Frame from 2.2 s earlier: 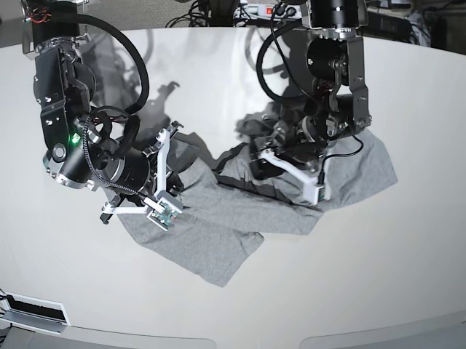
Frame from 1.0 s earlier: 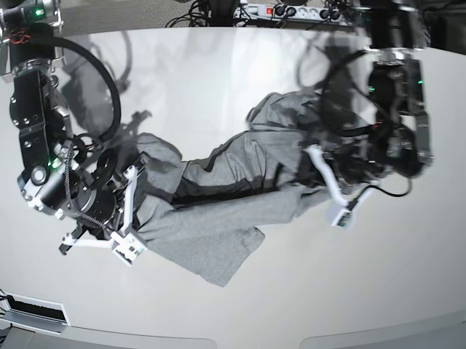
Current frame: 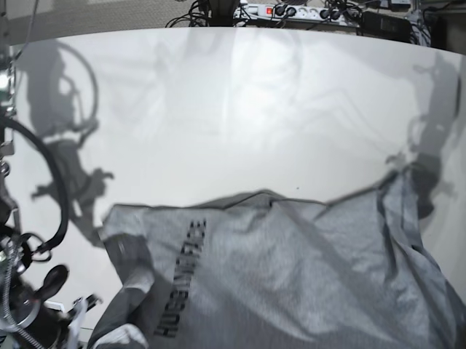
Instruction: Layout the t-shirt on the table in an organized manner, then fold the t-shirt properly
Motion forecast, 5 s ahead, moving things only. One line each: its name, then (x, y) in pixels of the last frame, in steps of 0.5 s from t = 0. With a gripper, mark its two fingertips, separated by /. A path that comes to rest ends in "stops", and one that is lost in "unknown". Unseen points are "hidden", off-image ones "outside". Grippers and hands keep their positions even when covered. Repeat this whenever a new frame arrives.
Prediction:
gray t-shirt: (280, 284) (256, 298) (244, 296) (252, 258) (243, 204) (232, 178) (227, 169) stops
robot's left gripper: outside outside outside (427, 327)/(426, 326) (383, 193)/(383, 192) (368, 108)/(368, 107) (392, 115)/(391, 114) (386, 133)/(385, 132) (384, 136)/(384, 135) stops
robot's right gripper: outside outside outside (83, 287)/(83, 289) (106, 175)/(105, 177) (105, 95)/(105, 97) (93, 114)/(92, 116) (109, 137)/(92, 159) (161, 83)/(148, 112) (169, 78)/(149, 100) (150, 80)/(149, 82)

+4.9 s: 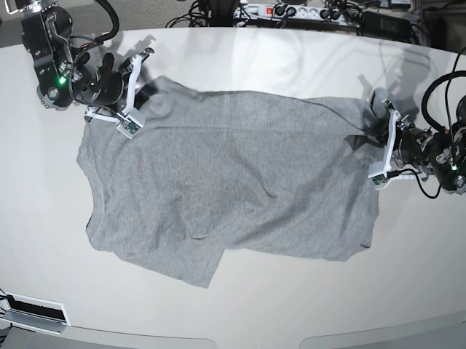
gray t-shirt: (227, 173) (225, 166) (222, 148) (220, 132) (222, 131) (222, 131) (224, 129) (224, 129) (222, 127) (216, 118) (216, 118)
robot's left gripper: (384, 137)/(383, 136) (378, 130)/(377, 129) (354, 74)/(354, 73) (377, 49)/(376, 43) (400, 126)/(394, 103) (344, 141)/(344, 140) (336, 77)/(336, 77) (357, 133)/(356, 133) (320, 99)/(320, 99) (331, 59)/(330, 59) (346, 129)/(346, 129)
robot's right gripper: (154, 81)/(150, 86) (139, 90)/(138, 93) (145, 37)/(144, 40) (142, 17)/(140, 21) (140, 59)/(136, 78) (149, 150)/(149, 151) (133, 102)/(132, 103) (148, 155)/(147, 155) (145, 123)/(144, 124) (125, 113)/(124, 113) (136, 189)/(135, 190)

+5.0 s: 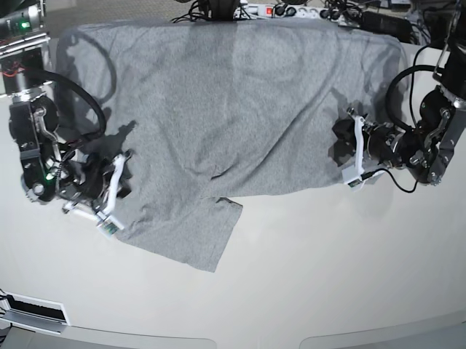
gray t-shirt: (216, 118) (214, 119) (211, 124) (221, 129) (221, 129) (220, 131) (217, 135) (217, 136) (217, 138) (210, 149) (202, 157)
robot's left gripper: (346, 129)/(346, 129) (326, 106)/(325, 106) (336, 157)/(336, 157) (350, 219)/(350, 218) (321, 164)/(321, 164) (311, 146)/(311, 146) (332, 197)/(332, 196) (309, 160)/(309, 160) (313, 106)/(313, 106) (307, 129)/(307, 129) (314, 142)/(314, 142)
robot's right gripper: (136, 189)/(135, 190) (138, 159)/(137, 159) (110, 165)/(109, 165) (108, 218)/(107, 218) (125, 185)/(124, 186) (121, 191)/(120, 191) (113, 231)/(112, 232) (117, 173)/(116, 173) (120, 130)/(119, 131) (92, 166)/(92, 166) (97, 185)/(96, 185)

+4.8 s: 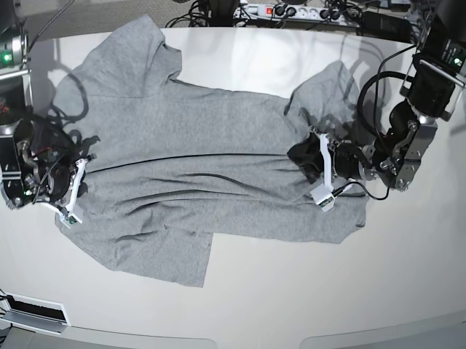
robot's left gripper: (307, 154)/(307, 154) (336, 150)/(336, 150) (374, 179)/(374, 179) (393, 146)/(393, 146) (392, 139)/(392, 139) (401, 139)/(401, 139) (403, 90)/(394, 96) (396, 89)/(387, 95) (375, 70)/(366, 75) (350, 69)/(340, 72) (341, 66)/(340, 67)
robot's right gripper: (85, 177)/(84, 177) (82, 153)/(81, 153) (50, 117)/(50, 116) (67, 101)/(58, 94) (82, 96)/(75, 89) (77, 90)/(76, 89) (78, 88)/(75, 86) (72, 96)/(70, 94) (75, 98)/(69, 93) (75, 98)/(70, 93) (76, 87)/(76, 86)

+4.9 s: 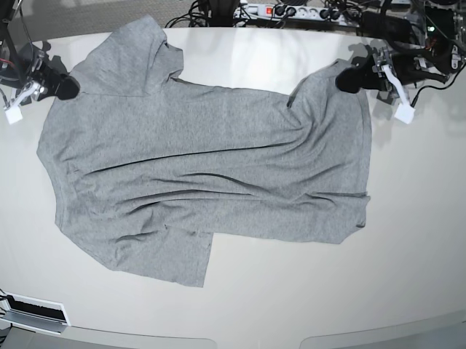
gray t-shirt: (200, 157) (198, 153) (199, 149) (203, 142) (212, 124) (216, 115) (214, 126) (213, 132) (213, 137) stops
robot's left gripper: (336, 64)/(335, 64) (362, 79)/(361, 78) (387, 92)/(386, 91) (391, 82)/(390, 81) (403, 30)/(403, 29) (410, 33)/(409, 32) (403, 69)/(402, 68) (406, 82)/(405, 81) (403, 97)/(402, 96) (426, 121)/(410, 110) (428, 125)/(409, 112)
robot's right gripper: (76, 93)/(73, 91) (54, 102)/(53, 102) (50, 99)/(49, 99) (47, 80)/(46, 81) (40, 47)/(39, 49) (45, 51)/(43, 53) (47, 77)/(45, 78) (50, 100)/(48, 101) (47, 117)/(45, 118) (46, 132)/(28, 138) (83, 78)/(68, 84)

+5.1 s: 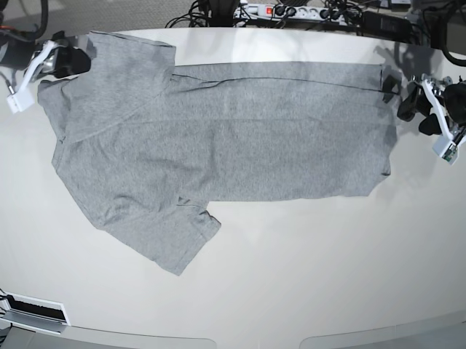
robot's left gripper: (427, 125)/(407, 112) (427, 125)/(407, 112) (426, 125)/(407, 112) (426, 124)/(407, 111) (426, 124)/(406, 111) (424, 124)/(405, 111) (425, 124)/(405, 111) (405, 112)/(405, 111) (385, 97)/(385, 97) (374, 100)/(373, 100) (356, 91)/(356, 91)
robot's right gripper: (90, 72)/(76, 78) (98, 66)/(83, 67) (116, 54)/(114, 54) (113, 102)/(112, 103) (131, 152)/(130, 153) (112, 174)/(110, 175) (105, 193)/(89, 197) (109, 140)/(109, 140) (96, 126)/(95, 126) (103, 121)/(102, 122) (99, 122)/(99, 122)

